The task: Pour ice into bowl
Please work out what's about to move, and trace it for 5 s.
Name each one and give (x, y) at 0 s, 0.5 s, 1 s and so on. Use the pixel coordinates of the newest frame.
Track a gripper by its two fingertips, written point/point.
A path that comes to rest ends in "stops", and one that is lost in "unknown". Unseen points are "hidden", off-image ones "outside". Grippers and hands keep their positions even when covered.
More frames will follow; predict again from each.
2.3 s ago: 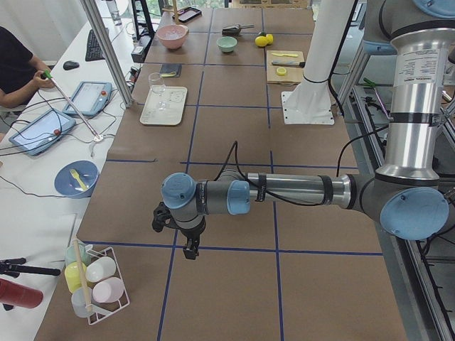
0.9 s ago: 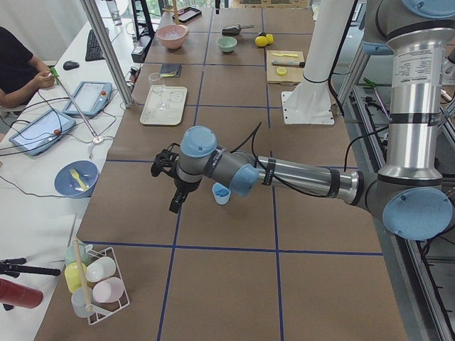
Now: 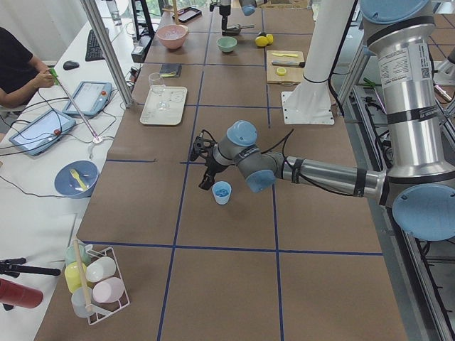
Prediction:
green bowl: (227, 44) (228, 44) (229, 45) (229, 46) (225, 55) (221, 64) (220, 84) (219, 107) (219, 121) stops
robot's left gripper: (201, 186)/(207, 167) (203, 186)/(208, 167) (203, 186)/(209, 167) (210, 186)/(214, 167) (223, 190)/(228, 171) (228, 193)/(230, 175) (232, 199)/(233, 181) (229, 203)/(230, 185) (227, 203)/(229, 185) (224, 203)/(226, 186) (219, 203)/(221, 186)
robot's right gripper: (225, 38)/(227, 33) (230, 43)/(231, 38) (231, 44)/(232, 42) (231, 43)/(231, 42) (227, 40)/(227, 40) (225, 59)/(225, 59) (231, 83)/(232, 83) (229, 106)/(229, 106) (223, 119)/(224, 118) (223, 122)/(227, 116) (225, 118)/(231, 110)

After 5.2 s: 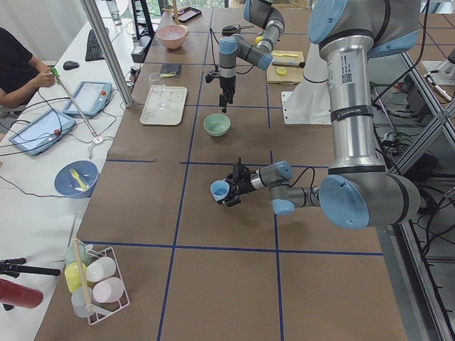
light blue cup: (220, 191) (220, 191) (219, 190) (219, 168) (217, 149) (215, 134) (212, 122) stops
robot's left gripper: (218, 202)/(219, 186) (217, 203)/(218, 187) (216, 201)/(217, 189) (214, 180)/(217, 169) (211, 152)/(216, 144) (209, 136)/(214, 133) (207, 127)/(213, 129) (203, 123)/(209, 131) (201, 121)/(207, 131) (200, 119)/(206, 131) (201, 117)/(207, 129)
robot's right gripper: (226, 114)/(231, 106) (224, 105)/(230, 97) (221, 99)/(228, 92) (223, 86)/(229, 80) (224, 79)/(229, 73) stops

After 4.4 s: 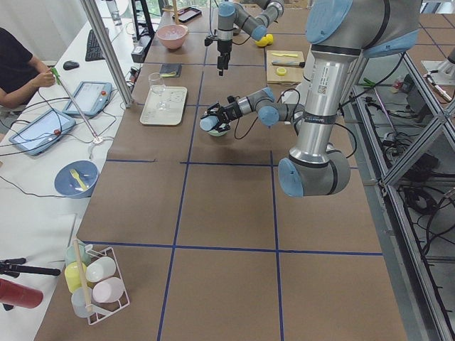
light blue cup: (209, 123) (209, 122) (209, 120) (210, 118) (211, 120) (212, 123) (214, 126) (216, 133) (219, 149) (218, 166) (216, 175)
robot's left gripper: (201, 120)/(206, 131) (201, 118)/(206, 130) (202, 115)/(207, 127) (202, 114)/(207, 126) (202, 115)/(208, 126) (205, 122)/(211, 129) (208, 129)/(214, 133) (211, 138)/(216, 138) (213, 156)/(218, 152) (212, 177)/(217, 168) (208, 191)/(212, 181)
robot's right gripper: (222, 78)/(227, 72) (222, 77)/(227, 72) (222, 77)/(227, 72) (222, 77)/(226, 72) (222, 77)/(226, 72) (221, 77)/(226, 71) (221, 77)/(226, 71) (221, 77)/(226, 71) (221, 77)/(226, 71) (222, 79)/(227, 73) (223, 91)/(228, 84)

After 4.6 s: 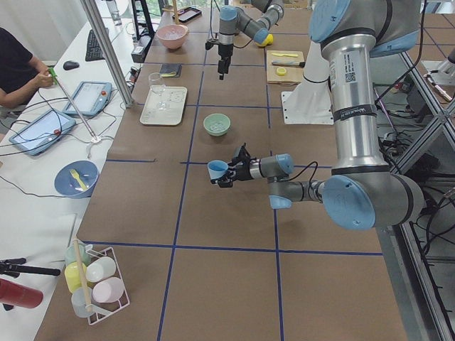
light blue cup: (218, 171) (216, 177) (214, 182) (212, 188) (213, 189) stops
robot's left gripper: (211, 181)/(216, 172) (207, 193)/(211, 182) (206, 195)/(209, 184) (207, 198)/(210, 186) (207, 199)/(210, 186) (208, 200)/(212, 184) (210, 199)/(214, 182) (210, 199)/(214, 183) (212, 198)/(216, 182) (213, 193)/(218, 176) (212, 186)/(217, 169)
robot's right gripper: (223, 82)/(227, 76) (224, 93)/(228, 87) (225, 101)/(230, 94) (223, 110)/(228, 102) (221, 115)/(226, 107) (217, 120)/(222, 112) (217, 121)/(221, 115) (221, 120)/(221, 120) (221, 120)/(221, 119) (221, 119)/(221, 119) (218, 115)/(218, 115)

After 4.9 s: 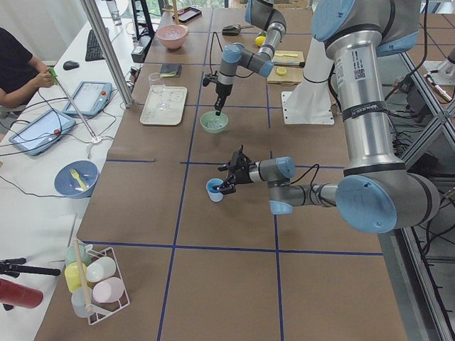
green bowl: (214, 121) (218, 105) (222, 89) (225, 73) (226, 64) (226, 54) (227, 47) stops
robot's left gripper: (213, 187)/(218, 170) (203, 184)/(210, 169) (193, 192)/(202, 180) (166, 193)/(179, 182) (161, 192)/(177, 180) (160, 195)/(177, 182) (160, 196)/(176, 183) (159, 196)/(176, 183) (160, 199)/(176, 185) (157, 214)/(175, 196) (178, 247)/(192, 225)
robot's right gripper: (219, 116)/(219, 116) (220, 100)/(221, 100) (226, 81)/(226, 81) (227, 69)/(227, 69) (225, 58)/(225, 58) (228, 46)/(228, 46) (229, 43)/(229, 42) (226, 41)/(228, 35) (224, 26)/(223, 18) (226, 11)/(226, 5) (231, 7)/(231, 3)

